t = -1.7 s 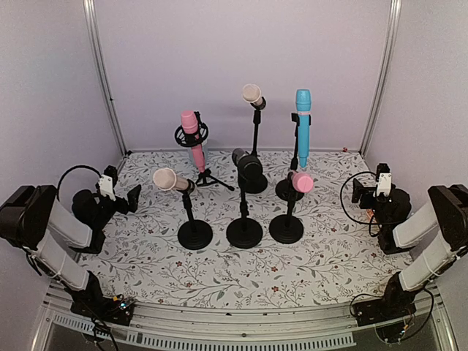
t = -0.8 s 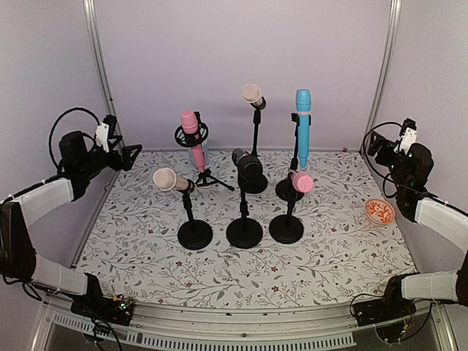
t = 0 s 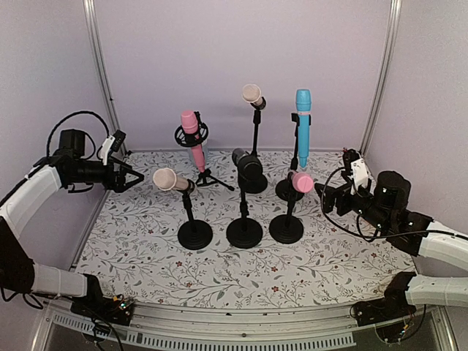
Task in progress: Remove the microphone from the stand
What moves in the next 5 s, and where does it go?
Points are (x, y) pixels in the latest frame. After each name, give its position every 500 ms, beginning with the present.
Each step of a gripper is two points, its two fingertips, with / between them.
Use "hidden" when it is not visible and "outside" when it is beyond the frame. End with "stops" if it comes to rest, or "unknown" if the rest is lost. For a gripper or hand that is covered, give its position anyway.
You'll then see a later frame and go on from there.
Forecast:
pink microphone: (299, 179) (299, 179) (299, 179) (309, 183) (294, 201) (261, 211) (226, 218) (243, 218) (257, 220) (267, 222) (276, 225)
black round-base stand with spring clip: (288, 214) (288, 214) (288, 214) (293, 220) (280, 239) (254, 246) (227, 250) (230, 256) (236, 256) (241, 251) (244, 251)
black microphone: (246, 164) (246, 164) (246, 164) (246, 164) (246, 164) (246, 164) (246, 164) (246, 164) (249, 163) (255, 161) (258, 160)
robot's left gripper: (130, 168)/(143, 177) (135, 171)/(146, 184) (138, 173)/(148, 187) (143, 172)/(150, 187) (141, 172)/(147, 189) (145, 170)/(148, 190) (154, 148)/(152, 177) (203, 189)/(201, 213) (230, 227)/(230, 244) (245, 235)/(247, 245) (249, 234)/(253, 249)
robot's right gripper: (315, 185)/(341, 173) (296, 202)/(322, 180) (286, 185)/(307, 169) (298, 179)/(312, 170) (285, 201)/(298, 188) (247, 218)/(259, 203) (208, 212)/(222, 199) (226, 210)/(241, 198) (257, 209)/(273, 200) (269, 211)/(286, 204) (262, 220)/(280, 211)

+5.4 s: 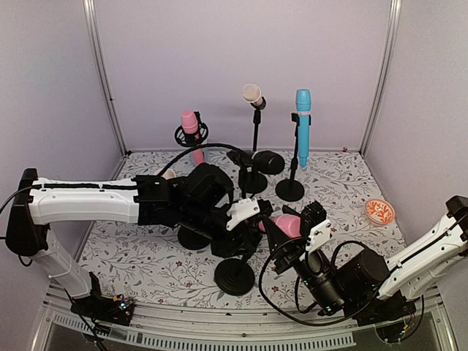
pink microphone: (280, 225) (280, 226) (286, 226) (285, 235) (282, 245) (284, 252) (277, 246) (267, 237) (238, 223) (211, 212) (193, 181)
black round-base stand with spring clip: (241, 260) (242, 258) (243, 259) (242, 260) (239, 256) (235, 245) (232, 241) (229, 239) stops
black microphone: (258, 160) (260, 159) (260, 159) (260, 159) (260, 158) (260, 157) (262, 156) (264, 153) stops
black round-base stand with ring holder: (244, 208) (244, 207) (244, 206) (244, 206) (244, 206) (245, 204) (246, 202) stops
robot's left gripper: (250, 236)/(254, 252) (256, 239)/(258, 246) (259, 239)/(261, 244) (257, 242)/(259, 249) (257, 236)/(258, 243) (250, 233)/(251, 239) (229, 217)/(237, 244) (212, 206)/(214, 242) (206, 192)/(202, 229) (201, 211)/(196, 229) (190, 181)/(188, 196)
robot's right gripper: (262, 219)/(279, 210) (261, 219)/(278, 212) (269, 221)/(285, 213) (267, 238)/(283, 226) (263, 244)/(281, 229) (264, 258)/(282, 238) (285, 246)/(304, 222) (262, 237)/(277, 218) (217, 223)/(229, 206) (190, 213)/(202, 195) (204, 225)/(227, 191)

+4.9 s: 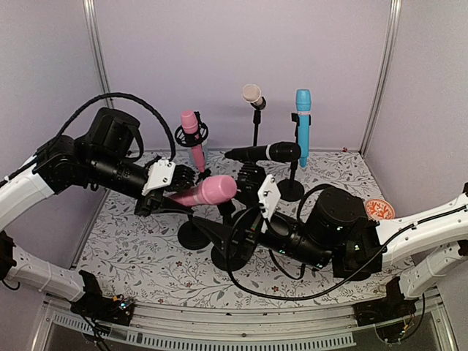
pink microphone: (203, 193) (149, 129) (113, 175) (128, 204) (128, 214) (129, 216) stops
black round-base stand with spring clip: (228, 238) (228, 238) (228, 238) (228, 238) (229, 238) (256, 239) (298, 225) (326, 201) (346, 181) stops
robot's left gripper: (195, 195)/(192, 209) (141, 137)/(144, 151) (110, 180)/(114, 187) (124, 209)/(129, 214) (119, 211)/(132, 223) (121, 215)/(135, 227) (118, 214)/(135, 228) (118, 200)/(135, 214) (125, 212)/(141, 227) (124, 198)/(140, 213) (120, 160)/(136, 176)
robot's right gripper: (192, 222)/(216, 188) (225, 236)/(244, 212) (224, 236)/(238, 221) (218, 228)/(229, 218) (222, 222)/(227, 217) (255, 224)/(261, 220) (300, 205)/(306, 203) (343, 173)/(349, 173) (348, 158)/(353, 158) (339, 146)/(364, 149) (322, 144)/(350, 144)

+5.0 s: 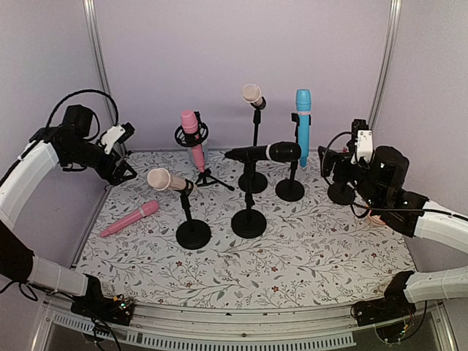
black microphone: (265, 153) (265, 153) (265, 153) (268, 153) (278, 153) (285, 155) (289, 157) (295, 161) (306, 166) (332, 149) (336, 146)
black round-base stand with ring holder: (249, 200) (249, 200) (249, 200) (249, 199) (252, 198) (253, 199) (254, 200) (259, 203) (265, 208) (254, 196) (256, 202)
robot's left gripper: (120, 159)/(136, 175) (128, 112)/(140, 130) (195, 131)/(202, 150) (229, 155)/(233, 165) (245, 169)/(253, 185) (258, 165)/(266, 177) (265, 169)/(271, 177) (267, 176)/(270, 180) (275, 177)/(278, 182) (264, 167)/(267, 171) (262, 168)/(267, 175)
robot's right gripper: (319, 148)/(348, 147) (287, 181)/(313, 164) (258, 163)/(283, 144) (267, 154)/(279, 148) (279, 151)/(293, 148) (284, 152)/(297, 150) (286, 154)/(298, 154) (287, 157)/(300, 156) (303, 163)/(316, 159) (334, 151)/(346, 147) (340, 145)/(352, 143)

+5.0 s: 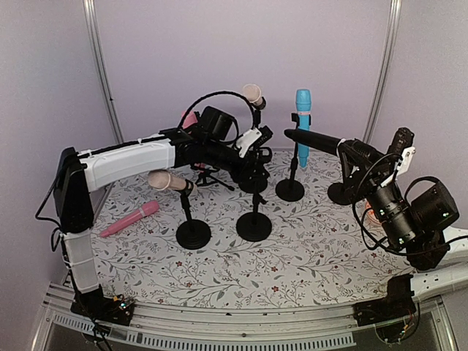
black microphone: (336, 146) (332, 151) (304, 148) (238, 143) (205, 155) (203, 138) (196, 140) (189, 140) (145, 121) (116, 166) (117, 198)
robot's left gripper: (262, 168)/(267, 175) (257, 151)/(267, 173) (239, 129)/(244, 162) (211, 128)/(209, 163) (190, 148)/(187, 169) (193, 144)/(191, 160) (192, 130)/(190, 160) (189, 141)/(188, 155) (146, 121)/(149, 133) (111, 183)/(115, 190) (116, 205)/(121, 210)
robot's right gripper: (340, 145)/(352, 143) (336, 149)/(348, 146) (306, 147)/(319, 142) (236, 144)/(249, 135) (205, 155)/(217, 145) (202, 138)/(214, 127) (194, 140)/(207, 128) (190, 139)/(203, 127) (210, 136)/(241, 112) (267, 145)/(293, 135) (287, 199)/(302, 198)

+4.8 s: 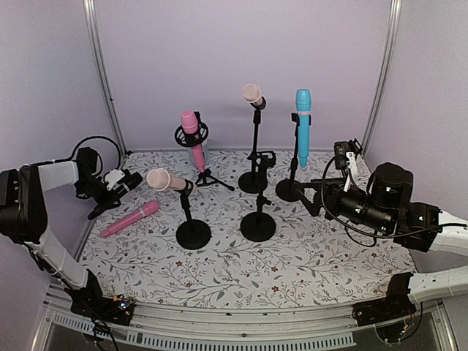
black microphone: (116, 195) (119, 204) (123, 213) (122, 213) (120, 212) (119, 211) (118, 209) (116, 207) (114, 205) (112, 203) (111, 201)
black round-base stand with ring holder: (259, 203) (259, 203) (259, 203) (259, 203) (259, 203) (259, 207) (260, 210) (261, 212) (263, 212) stops
robot's left gripper: (114, 199)/(118, 204) (119, 208)/(126, 215) (120, 207)/(129, 215) (121, 167)/(134, 177) (128, 172)/(141, 184) (129, 174)/(142, 186) (132, 175)/(144, 188) stops
robot's right gripper: (292, 187)/(309, 184) (282, 204)/(293, 208) (282, 205)/(289, 211) (274, 203)/(278, 211) (266, 202)/(269, 210) (265, 200)/(266, 205) (267, 204)/(267, 205) (265, 204)/(266, 205) (274, 206)/(286, 206) (256, 198)/(276, 190) (260, 189)/(266, 187)

